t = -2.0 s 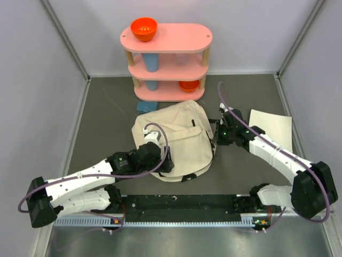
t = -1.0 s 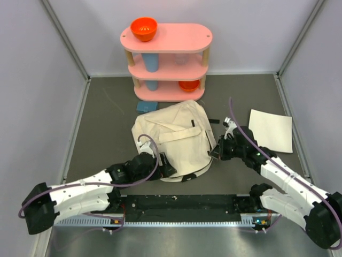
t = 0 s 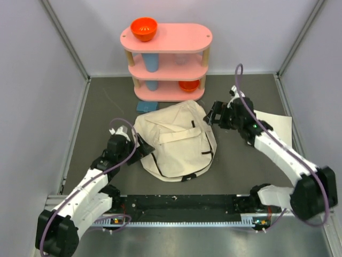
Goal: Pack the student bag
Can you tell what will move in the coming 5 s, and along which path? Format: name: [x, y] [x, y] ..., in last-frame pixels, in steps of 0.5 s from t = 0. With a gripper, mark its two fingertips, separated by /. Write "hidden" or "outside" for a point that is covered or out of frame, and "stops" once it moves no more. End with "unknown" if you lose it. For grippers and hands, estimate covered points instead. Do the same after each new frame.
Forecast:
cream canvas backpack: [175, 141] [175, 141] [178, 142] [181, 141] [184, 140] stops
robot's left gripper: [141, 156]/[153, 149] [147, 166]/[158, 158] [154, 149]/[163, 144] [159, 113]/[171, 109] [143, 133]/[156, 130] [150, 167]/[160, 166] [158, 169]/[163, 169] [156, 173]/[157, 173] [156, 160]/[165, 159] [159, 155]/[169, 152] [162, 158]/[162, 158]
robot's right gripper: [204, 119]/[220, 122] [194, 122]/[206, 125] [210, 135]/[210, 135] [210, 150]/[216, 155] [209, 136]/[222, 140] [198, 139]/[210, 140] [199, 141]/[211, 143] [198, 141]/[210, 143] [199, 143]/[211, 146] stops

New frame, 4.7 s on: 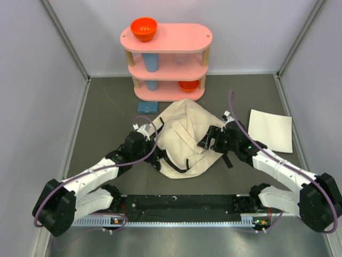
robot's left gripper: [165, 155]/[165, 155] [153, 164]/[153, 164] [141, 151]/[152, 148] [177, 156]/[190, 158] [183, 158]/[195, 159] [182, 161]/[194, 162] [188, 165]/[188, 165] [181, 166]/[181, 166] [169, 168]/[169, 168] [173, 167]/[173, 167] [175, 166]/[175, 166]
robot's right gripper: [198, 144]/[210, 147] [195, 144]/[206, 148] [195, 146]/[205, 149] [196, 145]/[207, 148] [197, 145]/[208, 149] [198, 145]/[208, 149] [198, 145]/[209, 149] [198, 144]/[209, 148] [197, 142]/[208, 147] [193, 163]/[201, 171] [180, 161]/[187, 170]

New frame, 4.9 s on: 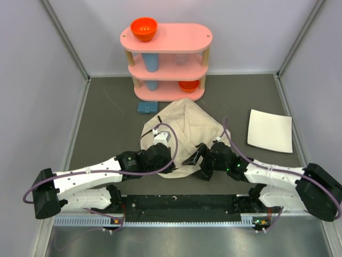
cream canvas backpack: [183, 139] [184, 137] [190, 136] [190, 137] [190, 138] [196, 135] [198, 135] [198, 135] [198, 135] [199, 136] [201, 138]
robot's left gripper: [174, 166]/[174, 166] [172, 165]/[172, 165] [166, 163]/[166, 163] [170, 164]/[170, 164] [173, 163]/[173, 163] [170, 158]/[170, 158] [165, 154]/[165, 154] [174, 161]/[174, 161] [177, 161]/[177, 161] [175, 158]/[175, 158] [172, 150]/[172, 150]
robot's right gripper: [183, 163]/[191, 174] [187, 163]/[187, 163] [202, 154]/[202, 154] [200, 151]/[206, 162] [187, 158]/[193, 168] [202, 155]/[202, 155] [217, 150]/[217, 150] [217, 140]/[222, 152] [195, 158]/[203, 171] [193, 155]/[193, 155] [209, 163]/[209, 163]

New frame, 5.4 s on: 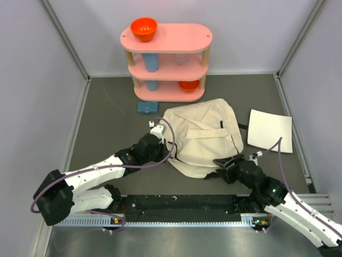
cream canvas backpack: [203, 139] [201, 139] [201, 139] [201, 139] [204, 139] [206, 139] [206, 139] [204, 139] [197, 143] [193, 146] [193, 146]
robot's left gripper: [170, 154]/[170, 154] [172, 158]/[172, 158] [173, 156]/[173, 156] [172, 155]/[172, 155] [175, 155]/[175, 155] [177, 152]/[177, 152] [177, 147]/[177, 147] [171, 144]/[172, 144] [130, 128]/[149, 127] [128, 130]/[147, 129] [156, 124]/[172, 126]
robot's right gripper: [215, 160]/[217, 169] [195, 161]/[202, 174] [179, 158]/[184, 170] [182, 159]/[183, 162] [191, 163]/[191, 163] [195, 167]/[195, 167] [196, 168]/[196, 168] [194, 168]/[194, 168] [167, 163]/[169, 163] [170, 149]/[184, 145] [214, 134]/[226, 142]

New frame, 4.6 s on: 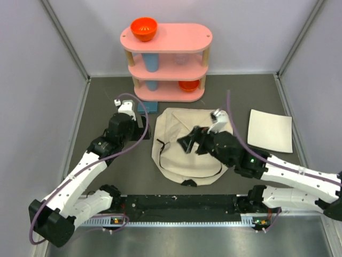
robot's left gripper: [132, 129]/[151, 129] [161, 123]/[177, 125] [193, 114]/[208, 119] [207, 123]/[221, 127] [211, 131]/[221, 134] [212, 134]/[218, 135] [213, 134]/[213, 134] [210, 134]/[210, 134] [204, 134]/[204, 134] [204, 132]/[204, 132] [203, 131]/[203, 131]
robot's right gripper: [179, 139]/[193, 138] [214, 137]/[226, 145] [224, 145]/[234, 156] [231, 151]/[241, 162] [234, 152]/[245, 163] [234, 152]/[245, 163] [234, 152]/[245, 163] [224, 153]/[234, 161] [220, 145]/[226, 151] [218, 138]/[224, 142] [213, 140]/[214, 140]

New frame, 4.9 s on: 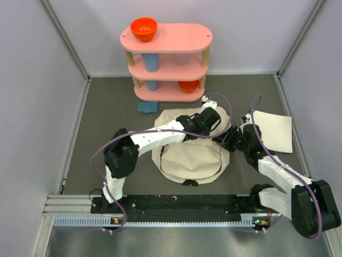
small blue wallet: [148, 108] [148, 108] [148, 108] [148, 108] [148, 108] [148, 108] [148, 108] [152, 108] [151, 113] [144, 110] [165, 122]
robot's left gripper: [204, 131]/[204, 131] [185, 131]/[185, 131] [157, 131]/[168, 132] [133, 118]/[150, 114] [128, 111]/[142, 105] [131, 108]/[144, 101] [136, 107]/[147, 101] [143, 107]/[144, 106] [143, 113]/[143, 113] [135, 106]/[135, 106] [156, 117]/[156, 117]
robot's right gripper: [213, 139]/[214, 140] [217, 140]/[217, 140] [217, 138]/[219, 140] [203, 115]/[212, 119] [170, 105]/[180, 108] [157, 99]/[166, 101] [151, 97]/[159, 99] [153, 101]/[162, 103] [155, 109]/[164, 111] [154, 108]/[163, 109] [179, 120]/[189, 122]

